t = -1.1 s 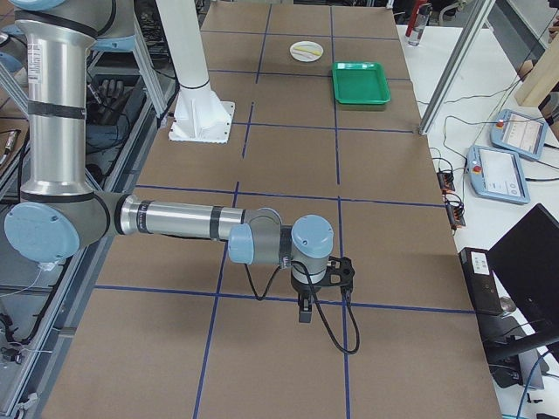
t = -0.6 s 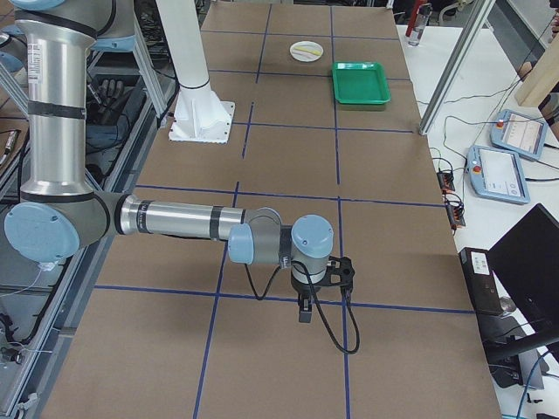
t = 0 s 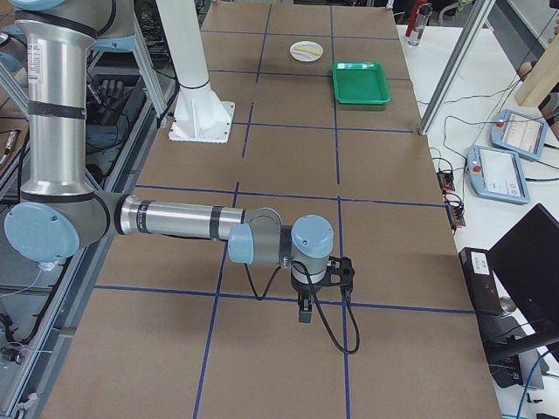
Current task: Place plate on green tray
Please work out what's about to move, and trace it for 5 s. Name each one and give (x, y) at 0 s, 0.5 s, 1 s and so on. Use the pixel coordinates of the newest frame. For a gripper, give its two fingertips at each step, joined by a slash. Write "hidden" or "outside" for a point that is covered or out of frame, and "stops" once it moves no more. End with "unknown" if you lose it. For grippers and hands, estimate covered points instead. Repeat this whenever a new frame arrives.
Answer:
white plate with yellow utensils: (307, 51) (307, 51) (307, 51) (307, 51) (307, 51) (307, 51) (308, 51) (310, 50) (311, 47) (317, 46) (348, 54)
right gripper: outside outside outside (314, 39)/(314, 35) (312, 43)/(312, 39) (312, 45)/(312, 41) (311, 45)/(311, 42) (312, 43)/(312, 41) (313, 41)/(313, 39) (317, 39)/(317, 37) (342, 45)/(342, 43)

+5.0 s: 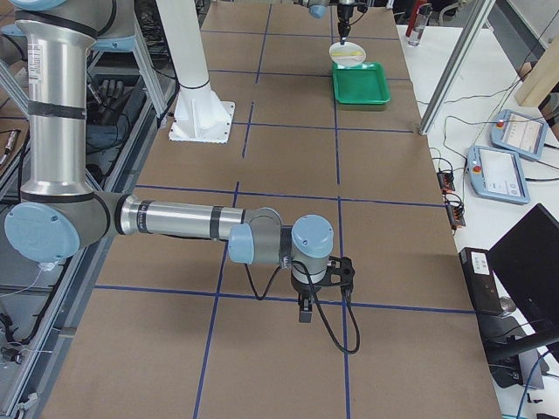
white plate with yellow utensils: (348, 54) (355, 69) (361, 81) stops
right gripper: (342, 45)/(342, 43) (347, 61)/(346, 59) (351, 70)/(348, 68) (354, 65)/(346, 63) (353, 57)/(344, 54) (346, 38)/(341, 34) outside outside outside outside outside

